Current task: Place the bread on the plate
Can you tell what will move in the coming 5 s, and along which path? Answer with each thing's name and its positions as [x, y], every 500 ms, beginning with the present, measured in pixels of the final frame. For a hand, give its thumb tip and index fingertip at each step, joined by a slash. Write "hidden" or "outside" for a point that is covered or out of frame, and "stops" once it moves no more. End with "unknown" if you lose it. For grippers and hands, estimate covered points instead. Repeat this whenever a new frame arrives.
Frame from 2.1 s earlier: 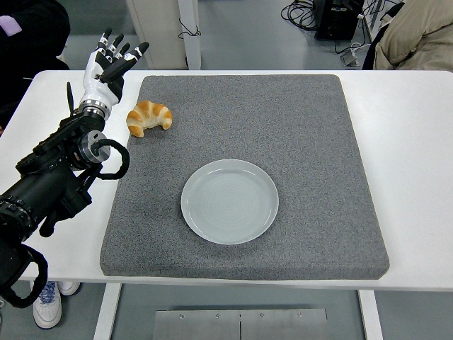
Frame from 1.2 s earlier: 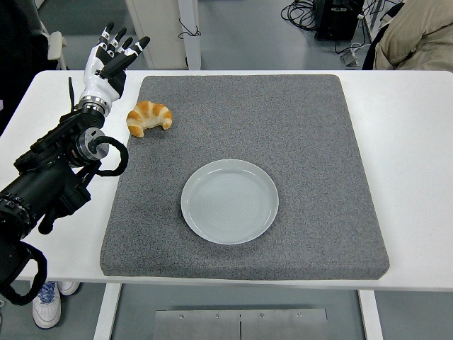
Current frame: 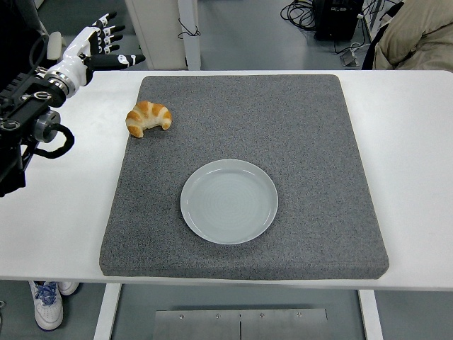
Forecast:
croissant: [149, 117] [149, 117] [149, 117] [149, 117] [149, 117] [149, 117] [151, 119] [151, 111] [145, 90] [135, 48] [145, 34]
five-fingered robot hand: [145, 57]/[116, 13] [132, 97]/[125, 41] [139, 120]/[139, 66] [146, 126]/[146, 74] [154, 131]/[155, 80] [156, 132]/[160, 88] [157, 130]/[163, 95] [156, 118]/[163, 92] [151, 95]/[156, 73] [141, 53]/[147, 30] [150, 39]/[157, 15]

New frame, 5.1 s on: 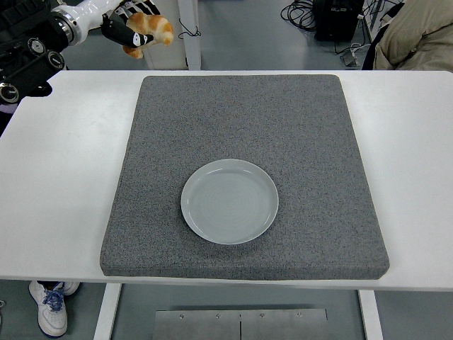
croissant: [148, 33] [192, 46] [239, 73] [250, 115] [249, 146] [241, 167] [235, 180] [234, 186] [231, 193] [231, 193] [230, 190]
five-fingered robot hand: [153, 38]/[160, 14] [197, 51]/[207, 29] [244, 80]/[257, 56] [254, 124]/[271, 104] [251, 155]/[270, 138] [243, 176]/[263, 160] [238, 188]/[257, 174] [236, 195]/[255, 181] [234, 202]/[253, 188] [232, 203]/[257, 181] [222, 210]/[264, 156]

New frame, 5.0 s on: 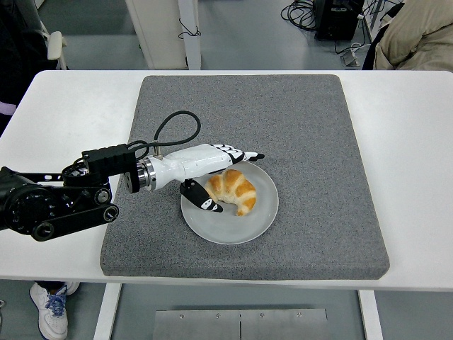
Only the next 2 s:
five-fingered robot hand: [222, 210]/[264, 156] [236, 163]/[257, 92] [225, 109]/[220, 31] [201, 73]/[177, 10] [177, 57]/[141, 21]

